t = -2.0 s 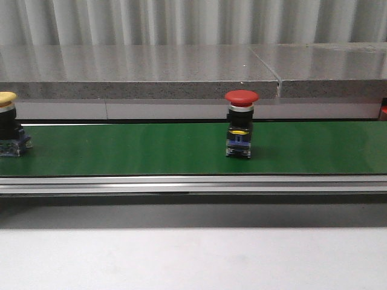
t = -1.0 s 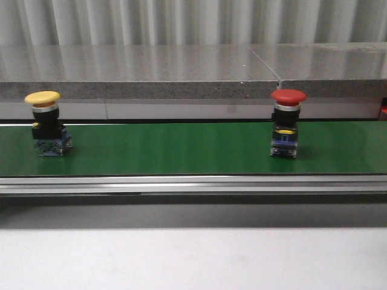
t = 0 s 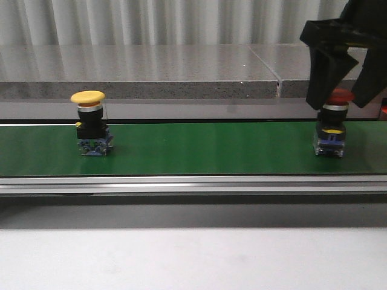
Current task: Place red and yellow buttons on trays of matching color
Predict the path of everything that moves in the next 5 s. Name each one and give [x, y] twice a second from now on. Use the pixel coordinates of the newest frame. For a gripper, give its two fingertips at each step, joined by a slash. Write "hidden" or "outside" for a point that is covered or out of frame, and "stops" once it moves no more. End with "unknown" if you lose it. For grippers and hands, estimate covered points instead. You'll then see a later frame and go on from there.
yellow mushroom push button: [92, 123] [114, 123] [136, 123] [158, 123] [182, 122] [205, 122] [228, 122] [248, 122] [269, 122] [291, 121] [313, 121]
black robot gripper: [315, 108]/[360, 106] [360, 90]/[377, 88] [386, 79]/[386, 77] outside outside outside outside outside outside outside outside

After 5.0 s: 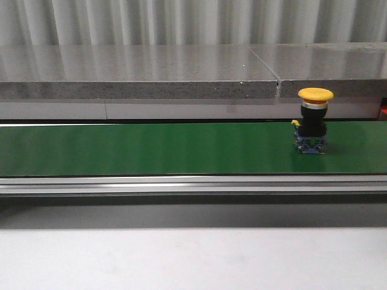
yellow mushroom push button: [313, 121] [338, 121] [362, 121] hidden hidden hidden hidden hidden hidden hidden hidden
black robot gripper: outside [356, 70]/[386, 70] [340, 114]/[377, 113] outside outside outside outside outside outside outside outside

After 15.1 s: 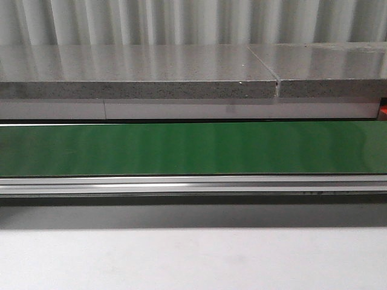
yellow mushroom push button: hidden [0, 123] [18, 123] [40, 122] [60, 122] [80, 121] [103, 121] [125, 121] [146, 121] [166, 121] [187, 121]

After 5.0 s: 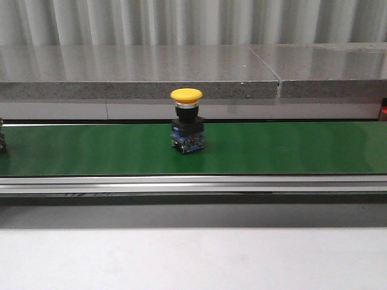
yellow mushroom push button: [187, 121] [207, 120] [230, 120] [251, 120] [273, 120] [294, 119] [311, 107] hidden hidden hidden hidden
red mushroom push button: [0, 125] [4, 124] [24, 124] [45, 124] [67, 123] [88, 123] [110, 123] [132, 123] [153, 122] [175, 122] [196, 122]
black robot gripper: outside outside outside [333, 25]/[375, 24] [294, 65]/[347, 65] [277, 103]/[326, 98] [291, 96]/[325, 92] outside outside outside outside

